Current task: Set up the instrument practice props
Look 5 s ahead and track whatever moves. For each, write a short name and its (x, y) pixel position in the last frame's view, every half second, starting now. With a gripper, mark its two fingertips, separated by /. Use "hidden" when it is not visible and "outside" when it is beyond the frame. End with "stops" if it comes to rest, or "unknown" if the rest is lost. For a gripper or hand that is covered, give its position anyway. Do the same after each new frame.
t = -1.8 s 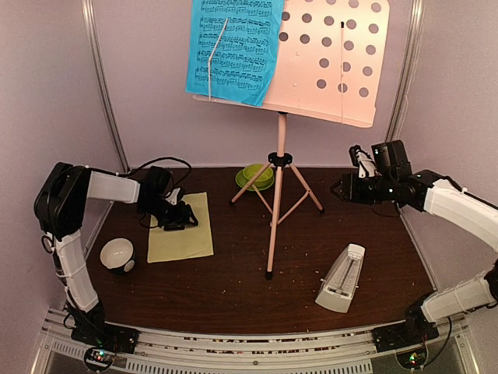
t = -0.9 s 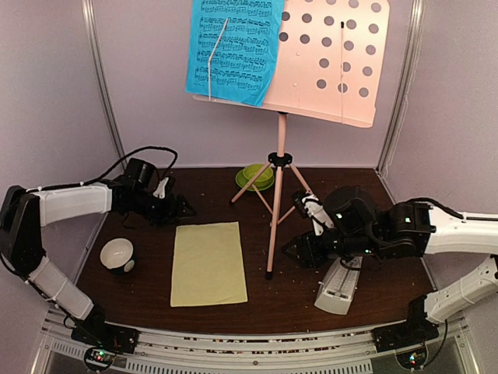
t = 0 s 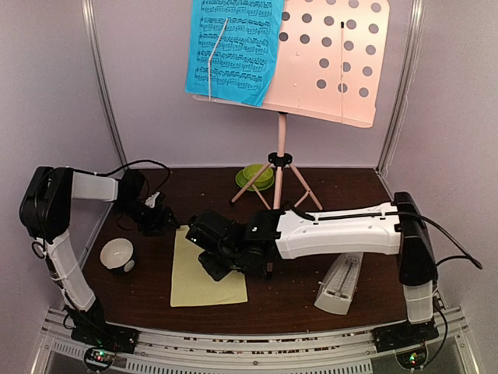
yellow sheet music: (208, 264) (208, 265) (209, 266) (209, 265) (211, 267) (220, 267) (221, 268) (200, 233) (173, 219) (186, 243) (205, 251)
robot's left gripper: (165, 233)/(179, 227) (174, 235)/(187, 230) (192, 241)/(203, 237) (186, 246)/(198, 242) (199, 257)/(205, 251) (207, 240)/(210, 230) (209, 237)/(210, 234) (197, 216)/(197, 216) (157, 194)/(157, 194) (198, 227)/(198, 227) (217, 234)/(217, 234)
robot's right gripper: (210, 260)/(221, 252) (224, 264)/(231, 258) (222, 271)/(228, 265) (221, 270)/(227, 265) (220, 270)/(227, 264) (224, 269)/(230, 263) (225, 269)/(232, 263) (218, 259)/(234, 246) (214, 216)/(242, 216) (219, 196)/(246, 218) (227, 201)/(248, 225)

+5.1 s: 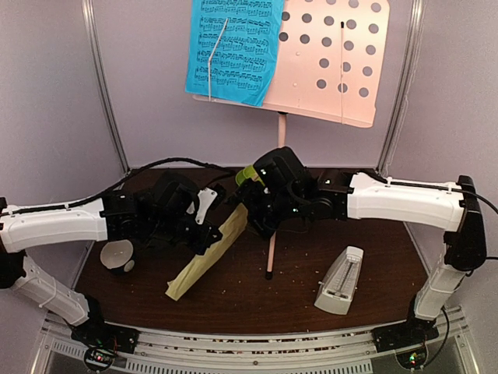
yellow sheet music: (209, 252) (210, 254) (213, 256) (214, 258) (222, 257) (252, 253) (267, 221) (260, 207) (264, 200) (268, 211) (271, 192)
robot's left gripper: (220, 236)/(220, 236) (227, 238)/(227, 238) (230, 246)/(230, 246) (231, 247)/(232, 247) (229, 242)/(238, 250) (201, 215)/(220, 227) (199, 202)/(213, 220) (192, 186)/(203, 214) (200, 175)/(208, 206) (221, 176)/(226, 198) (231, 176)/(232, 177)
robot's right gripper: (228, 201)/(248, 225) (237, 219)/(250, 235) (241, 221)/(256, 240) (246, 226)/(255, 237) (274, 236)/(274, 236) (276, 219)/(276, 219) (280, 211)/(280, 211) (297, 200)/(296, 200) (316, 187)/(316, 186) (317, 201)/(317, 201) (327, 184)/(327, 184)

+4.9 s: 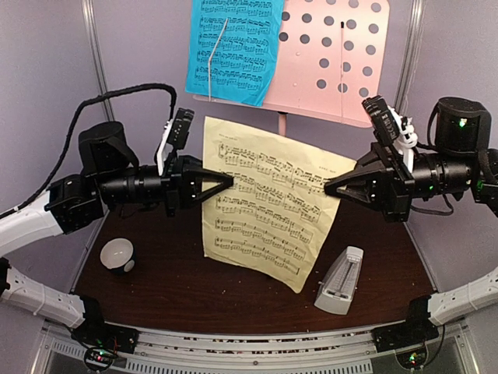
yellow sheet music: (271, 201) (271, 125) (252, 60) (258, 44) (256, 29) (268, 26) (289, 34) (320, 41) (328, 51) stops
robot's left gripper: (231, 177)/(232, 180) (229, 105)/(229, 105) (216, 37)/(216, 37) (220, 17)/(221, 17) outside (226, 3)/(227, 3) (251, 4)/(252, 4) (281, 11)/(281, 11) (283, 11)/(292, 17) outside/(294, 17) outside/(261, 9)
robot's right gripper: (326, 186)/(326, 185) (344, 110)/(354, 106) (346, 42)/(370, 52) (340, 46)/(356, 53) (343, 54)/(343, 54) (339, 55)/(339, 55) (339, 55)/(339, 55) (341, 56)/(341, 56) (340, 56)/(340, 56) (334, 59)/(343, 60) (342, 53)/(365, 56)

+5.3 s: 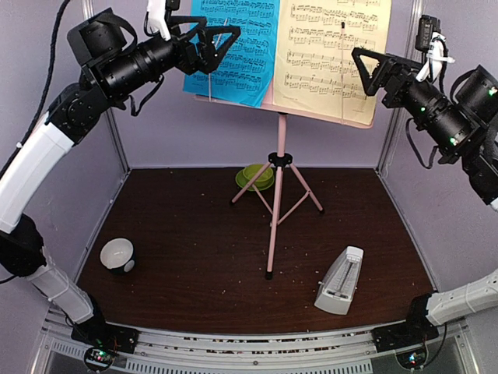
white metronome: (339, 282) (339, 282) (339, 282) (339, 282) (338, 283) (334, 281) (323, 272) (316, 266) stops
clear plastic metronome cover: (343, 277) (343, 277) (343, 277) (343, 277) (341, 277) (336, 273) (322, 262) (312, 257) stops
robot's left gripper: (205, 22)/(238, 32) (166, 129)/(194, 139) (188, 192)/(215, 209) (193, 201)/(222, 220) (201, 202)/(230, 222) (204, 197)/(232, 218) (247, 211)/(271, 238) (280, 241)/(298, 272) (301, 240)/(318, 269) (314, 236)/(327, 259) (316, 235)/(325, 250)
robot's right gripper: (355, 51)/(385, 56) (419, 117)/(439, 128) (353, 244)/(378, 233) (338, 271)/(361, 254) (335, 273)/(354, 258) (336, 262)/(351, 253) (324, 243)/(342, 240) (310, 232)/(339, 235) (335, 234)/(351, 240) (326, 231)/(338, 237) (327, 234)/(335, 237)

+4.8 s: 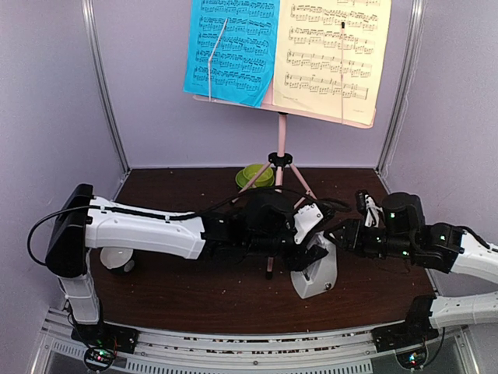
clear plastic metronome cover: (310, 258) (311, 253) (311, 252) (310, 252) (310, 252) (309, 249) (299, 234) (250, 243) (217, 268) stops
robot's left gripper: (315, 236)/(326, 254) (318, 240)/(322, 247) (307, 230)/(317, 252) (322, 222)/(330, 244) (318, 232)/(324, 249) (313, 233)/(318, 247) (302, 211)/(309, 226) (231, 225)/(241, 234) (221, 243)/(233, 249) (213, 244)/(234, 254) (208, 232)/(232, 242)
robot's right gripper: (326, 234)/(335, 238) (329, 233)/(336, 237) (329, 233)/(335, 235) (326, 232)/(332, 233) (327, 232)/(333, 233) (326, 232)/(331, 233) (325, 232)/(331, 233) (324, 232)/(337, 233) (326, 233)/(345, 235) (322, 228)/(346, 231) (311, 237)/(335, 239)

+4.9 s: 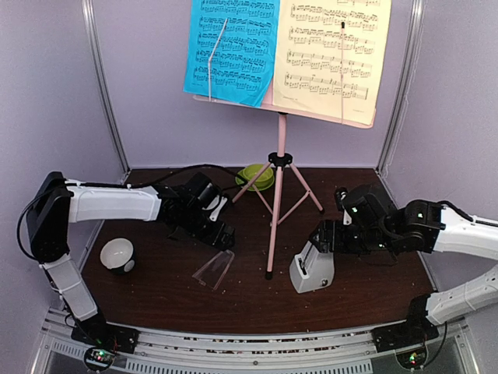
white metronome: (314, 263) (314, 261) (305, 273) (301, 277) (306, 279) (308, 277) (308, 277) (310, 277) (310, 272) stops
robot's left gripper: (209, 234)/(233, 244) (203, 212)/(227, 224) (212, 216)/(229, 236) (224, 230)/(237, 255) (227, 236)/(239, 262) (226, 232)/(242, 258) (233, 236)/(248, 263) (235, 239)/(249, 266) (252, 271)/(259, 299) (264, 275)/(273, 307) (282, 275)/(292, 304)
robot's right gripper: (311, 237)/(335, 239) (317, 232)/(331, 233) (317, 243)/(327, 238) (309, 251)/(315, 241) (309, 266)/(312, 245) (317, 232)/(342, 219) (294, 240)/(329, 241) (304, 256)/(327, 256) (313, 250)/(333, 248) (320, 247)/(338, 246) (316, 245)/(334, 247)

